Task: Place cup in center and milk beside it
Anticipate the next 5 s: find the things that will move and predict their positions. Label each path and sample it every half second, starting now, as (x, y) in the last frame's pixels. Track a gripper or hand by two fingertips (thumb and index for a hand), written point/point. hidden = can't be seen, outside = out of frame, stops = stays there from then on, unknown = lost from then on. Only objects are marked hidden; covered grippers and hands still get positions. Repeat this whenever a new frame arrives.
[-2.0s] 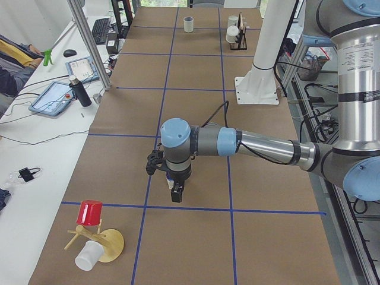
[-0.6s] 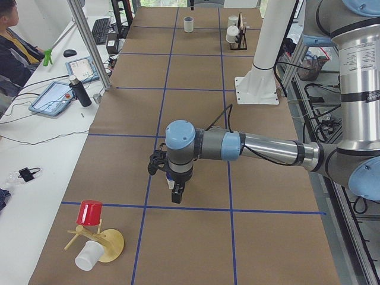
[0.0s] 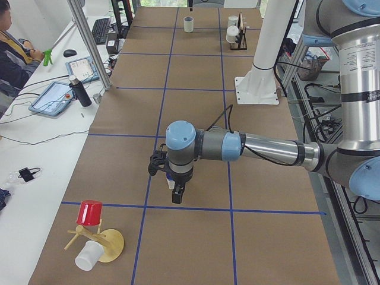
white cup: (188, 24) (188, 24) (188, 24) (188, 24) (188, 25) (188, 25) (188, 26) (184, 39) (178, 57) (173, 75) (171, 81)
person's hand: (41, 53)/(45, 56) (35, 49)/(40, 54) (35, 51)/(40, 57) (34, 51)/(39, 57) (34, 51)/(38, 56) (35, 51)/(39, 56) (36, 51)/(41, 56) (36, 51)/(41, 55) (36, 50)/(40, 53) (35, 48)/(40, 51) (31, 45)/(35, 46)
robot's right gripper: (191, 12)/(192, 7) (191, 13)/(192, 8) (192, 15)/(192, 10) (190, 19)/(191, 15) (188, 19)/(190, 15) (189, 22)/(191, 18) (189, 23)/(190, 21) (184, 27)/(184, 27) (179, 52)/(180, 52) (173, 70)/(173, 69) (169, 74)/(169, 74)

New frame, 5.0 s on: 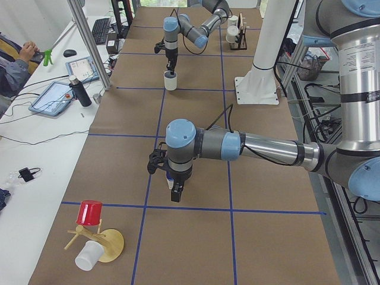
blue and white milk carton: (175, 173) (175, 173) (175, 173) (175, 173) (175, 173) (175, 173) (173, 166) (168, 151) (164, 136) (166, 117) (173, 97)
person's hand: (31, 45)/(35, 45) (26, 42)/(30, 42) (23, 40)/(27, 39) (22, 38)/(27, 37) stops
robot's left gripper: (177, 199)/(183, 179) (177, 199)/(183, 178) (174, 186)/(176, 166) (170, 168)/(170, 149) (172, 172)/(172, 154) (174, 172)/(173, 155) (173, 177)/(172, 160) (171, 173)/(171, 162) (159, 144)/(159, 136) (164, 102)/(165, 95) (169, 81)/(168, 76)
robot's right gripper: (169, 74)/(169, 74) (170, 75)/(170, 74) (168, 73)/(172, 67) (174, 54)/(178, 48) (177, 48)/(181, 43) (178, 48)/(182, 42) (178, 48)/(183, 42) (178, 46)/(183, 40) (183, 35)/(187, 29) (189, 24)/(191, 17) (192, 18)/(192, 11)

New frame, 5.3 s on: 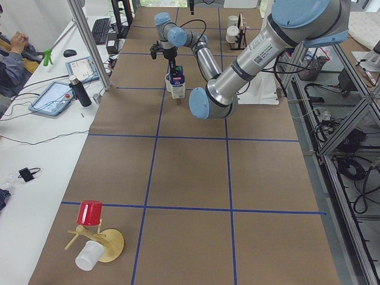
robot's left gripper: (175, 78)/(175, 74) (182, 79)/(181, 75) (182, 78)/(182, 73) (180, 75)/(180, 64) (175, 104)/(177, 91) (173, 141)/(179, 127) (172, 165)/(178, 148) (174, 175)/(178, 156) (176, 180)/(178, 162) (173, 183)/(176, 165) (176, 188)/(178, 169)

